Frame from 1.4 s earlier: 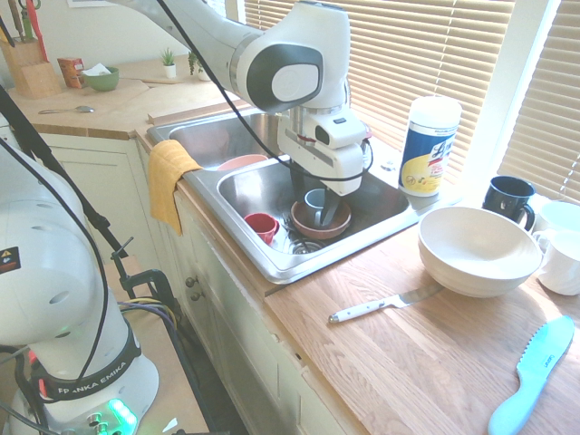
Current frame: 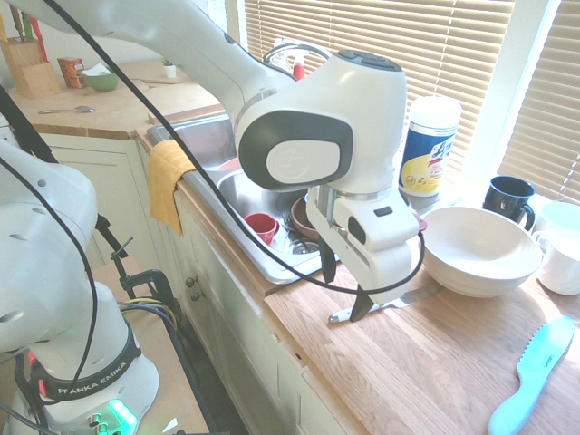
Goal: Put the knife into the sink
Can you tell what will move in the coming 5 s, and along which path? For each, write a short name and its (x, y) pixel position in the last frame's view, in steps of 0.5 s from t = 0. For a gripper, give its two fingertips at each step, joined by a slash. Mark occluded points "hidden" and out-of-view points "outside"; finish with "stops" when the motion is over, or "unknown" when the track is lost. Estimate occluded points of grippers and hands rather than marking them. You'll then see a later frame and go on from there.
white-handled table knife: (387, 302) (387, 302) (387, 302) (386, 299) (384, 292) (364, 263) (336, 227) (298, 194) (302, 214) (303, 239) hidden
gripper: (358, 319)/(333, 283) (365, 334)/(341, 297) (363, 331)/(343, 300) (356, 316)/(347, 304) (352, 309)/(351, 306) (341, 275)/(339, 273) (318, 237)/(316, 235) (281, 206)/(279, 204) (279, 225)/(277, 224) (293, 241)/(292, 240) (294, 256)/(293, 254)

